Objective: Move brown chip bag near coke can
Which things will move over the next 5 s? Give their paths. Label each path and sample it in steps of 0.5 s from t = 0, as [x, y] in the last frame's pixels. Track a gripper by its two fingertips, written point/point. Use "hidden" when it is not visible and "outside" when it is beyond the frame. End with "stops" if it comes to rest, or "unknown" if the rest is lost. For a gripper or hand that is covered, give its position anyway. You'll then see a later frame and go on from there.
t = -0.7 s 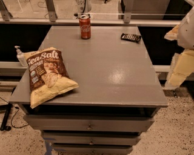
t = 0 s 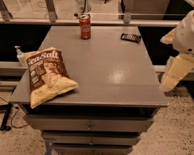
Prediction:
brown and yellow chip bag: [49, 76] [49, 76] [49, 76] [49, 76] [49, 76] [49, 76] [49, 77] [47, 75] [54, 69] [72, 59] [97, 44]
robot gripper: [162, 90]/[161, 41] [134, 93]/[134, 46] [106, 96]/[108, 52] [87, 97]/[90, 56] [81, 100]/[85, 59] [64, 101]/[69, 63] [51, 97]/[57, 66] [50, 86]/[55, 68] [57, 72]/[61, 63] [72, 56]/[75, 51] [95, 37]/[98, 31]

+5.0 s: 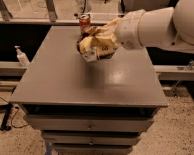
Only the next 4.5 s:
brown and yellow chip bag: [97, 44] [100, 38] [103, 31] [108, 23] [108, 21] [106, 24] [105, 31] [106, 34] stops
robot gripper: [95, 37]/[98, 31] [98, 32]/[101, 27] [102, 26]/[105, 21] [107, 18]/[110, 13] [107, 16]/[109, 12] [104, 19]/[107, 15] [103, 30]/[107, 22] [102, 40]/[112, 24] [100, 49]/[119, 20] [106, 49]/[124, 17]

